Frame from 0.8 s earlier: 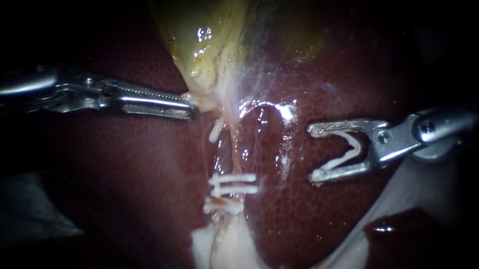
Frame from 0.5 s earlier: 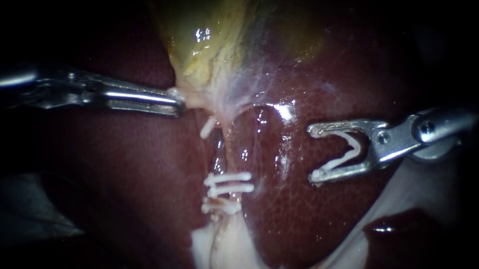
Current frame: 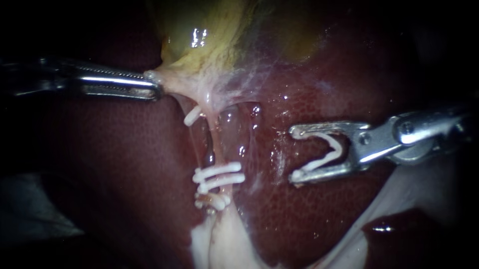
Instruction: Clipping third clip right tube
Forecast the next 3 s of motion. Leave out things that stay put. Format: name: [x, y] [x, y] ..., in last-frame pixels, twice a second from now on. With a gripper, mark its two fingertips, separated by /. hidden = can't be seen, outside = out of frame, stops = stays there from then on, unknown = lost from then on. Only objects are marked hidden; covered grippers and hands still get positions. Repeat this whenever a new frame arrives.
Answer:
white surgical clip: [320, 153] [260, 149] [244, 148] [228, 147] [219, 146] stops
left gripper: [159, 83]/[157, 95] [162, 87]/[160, 100] [164, 88]/[161, 101] stops
right gripper: [292, 132]/[292, 179] [238, 131]/[231, 167] [221, 131]/[215, 165] [204, 132]/[198, 163] [193, 134]/[189, 161] [191, 140]/[189, 157] [190, 144]/[189, 154]

